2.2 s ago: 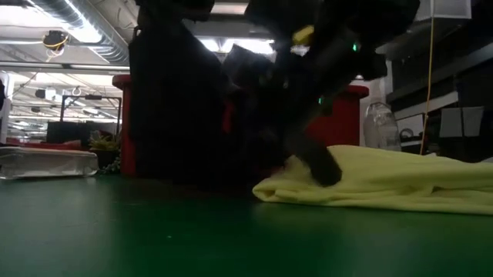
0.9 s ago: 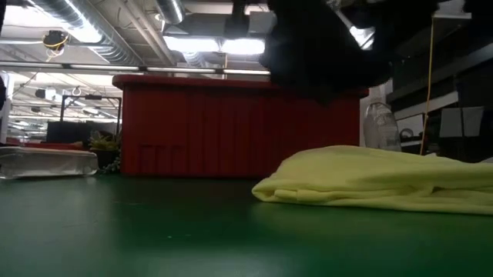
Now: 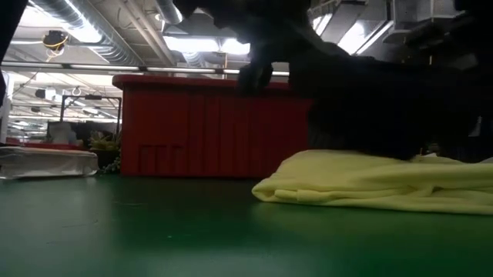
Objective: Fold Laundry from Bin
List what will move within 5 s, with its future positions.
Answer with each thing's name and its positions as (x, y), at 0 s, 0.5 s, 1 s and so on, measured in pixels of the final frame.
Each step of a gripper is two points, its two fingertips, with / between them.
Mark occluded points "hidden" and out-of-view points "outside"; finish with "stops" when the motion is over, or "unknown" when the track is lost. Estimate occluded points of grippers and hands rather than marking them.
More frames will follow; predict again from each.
black garment: (389, 109) (401, 123) (402, 136) (402, 136) (402, 136) (402, 136) (401, 134) (401, 135) (401, 136) (398, 143) (394, 153)
left gripper: (322, 62)/(327, 54) (319, 78)/(331, 59) (298, 104)/(315, 84) (318, 104)/(344, 80) (329, 117)/(350, 97) (329, 133)/(340, 121) (320, 137)/(331, 127) (317, 136)/(329, 123) (317, 104)/(329, 92) (311, 115)/(324, 104) (301, 163)/(315, 152)
right gripper: (447, 104)/(456, 109) (454, 112)/(471, 117) (458, 115)/(487, 123) (458, 115)/(487, 123) (455, 115)/(485, 124) (442, 113)/(476, 120) (424, 110)/(461, 114) (447, 127)/(479, 132) (441, 113)/(471, 119) (432, 121)/(459, 127) (430, 154)/(452, 156)

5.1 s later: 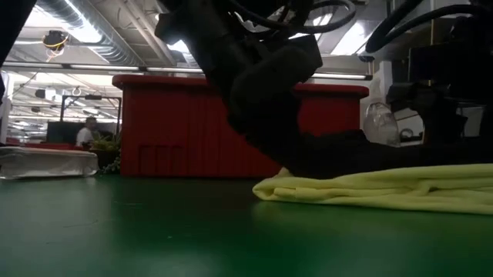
black garment: (393, 155) (396, 150) (399, 144) (401, 142) (401, 145) (401, 147) (393, 146) (370, 153) (370, 154) (370, 159) (374, 157)
yellow folded garment: (389, 188) (390, 187) (390, 185) (391, 185) (391, 185) (391, 185) (387, 178) (370, 178) (370, 179) (373, 181) (390, 179)
left gripper: (299, 172)/(313, 162) (303, 167)/(317, 157) (307, 162)/(321, 152) (308, 149)/(321, 140) (299, 100)/(310, 91) (293, 69)/(303, 60) (293, 70)/(302, 62) (293, 71)/(302, 62) (296, 95)/(307, 86) (294, 171)/(305, 163) (286, 75)/(295, 68)
right gripper: (430, 160)/(451, 162) (433, 156)/(458, 158) (437, 152)/(465, 154) (431, 146)/(461, 149) (397, 126)/(426, 133) (381, 141)/(407, 146) (368, 154)/(387, 158) (340, 142)/(359, 145) (372, 113)/(400, 121) (412, 165)/(445, 168) (411, 136)/(447, 146)

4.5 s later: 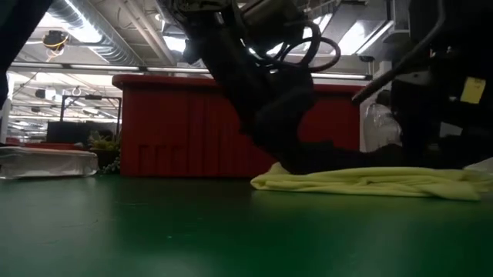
yellow folded garment: (373, 181) (390, 179) stops
blue plaid shirt: hidden hidden hidden hidden hidden hidden hidden hidden hidden (270, 119) (283, 95)
left gripper: (294, 171)/(305, 163) (286, 75)/(295, 68) (236, 20)/(245, 12) (236, 23)/(245, 15) (235, 26)/(244, 19) (234, 28)/(243, 22) (234, 29)/(242, 22) (232, 32)/(241, 24) stops
right gripper: (412, 165)/(445, 168) (411, 136)/(447, 146) (349, 48)/(362, 58) (287, 53)/(291, 62) (279, 65)/(286, 72) (275, 75)/(285, 81) (277, 87)/(290, 91) (277, 108)/(288, 111) (277, 104)/(281, 105) (273, 76)/(277, 78) outside

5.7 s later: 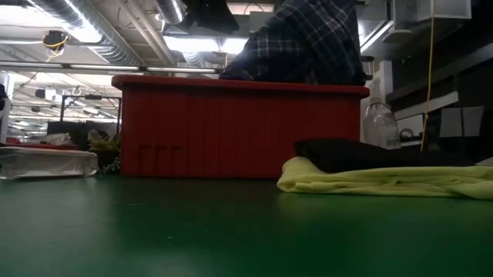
blue plaid shirt: (302, 60) (305, 53) (309, 46) (318, 41) (323, 40) (338, 49) (357, 62) (378, 75) (387, 80) (387, 86) (383, 111)
left gripper: (230, 34)/(239, 28) (230, 34)/(239, 28) (230, 34)/(239, 28) (230, 34)/(239, 28) (230, 34)/(239, 28) outside outside outside (283, 22)/(291, 14) stops

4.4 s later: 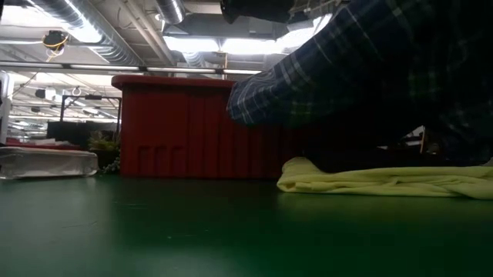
blue plaid shirt: (388, 82) (384, 106) (382, 131) (382, 131) (382, 131) (382, 131) (383, 133) (385, 130) (388, 127) (390, 130) (393, 133)
right gripper: outside outside outside outside (339, 28)/(348, 30) (333, 59)/(342, 60) (342, 95)/(349, 95) (372, 79)/(379, 79) (404, 52)/(411, 52) outside outside

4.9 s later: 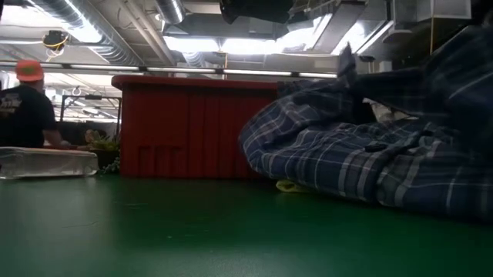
right gripper: outside outside outside outside outside (445, 65)/(464, 68) (413, 96)/(432, 98) (398, 113)/(411, 114) (430, 111)/(440, 111) (420, 118)/(431, 120) (420, 138)/(428, 138)

